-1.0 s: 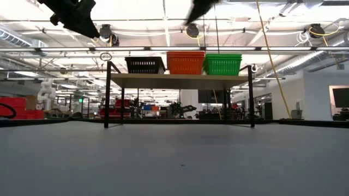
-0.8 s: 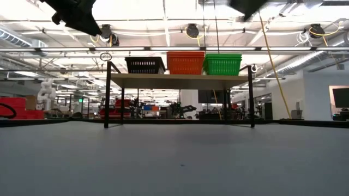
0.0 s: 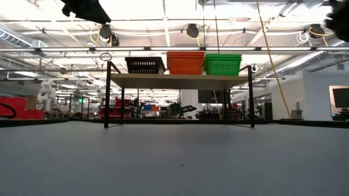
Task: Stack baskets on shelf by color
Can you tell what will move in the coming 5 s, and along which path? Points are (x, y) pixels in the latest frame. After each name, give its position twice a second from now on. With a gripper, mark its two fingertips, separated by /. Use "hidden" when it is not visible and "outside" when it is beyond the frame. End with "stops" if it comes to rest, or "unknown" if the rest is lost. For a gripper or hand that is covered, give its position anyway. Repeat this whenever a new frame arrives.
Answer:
black plastic basket: hidden hidden hidden (194, 1) (156, 16) (151, 42) (152, 49) (146, 59) (146, 61) stops
robot's left gripper: (106, 23)/(111, 21) (107, 22)/(111, 20) (107, 22)/(111, 20) (107, 21)/(112, 20) (104, 19)/(109, 18) (104, 19)/(109, 18) (104, 19)/(109, 18) (104, 19)/(109, 18) (104, 19)/(108, 18) (104, 6)/(105, 3) (94, 17)/(94, 13)
robot's right gripper: outside outside outside outside outside (147, 29)/(147, 29) (149, 34)/(149, 34) (145, 29)/(148, 29) (151, 28)/(153, 28) outside (241, 5)/(241, 5)

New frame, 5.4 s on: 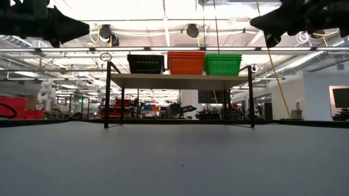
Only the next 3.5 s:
robot's left gripper: (90, 31)/(90, 27) (86, 39)/(85, 35) (87, 48)/(87, 45) (88, 45)/(88, 41) (90, 56)/(88, 53) stops
robot's right gripper: (250, 23)/(250, 23) (264, 16)/(264, 16) (266, 39)/(266, 39) (272, 35)/(272, 35) (271, 40)/(271, 40) stops

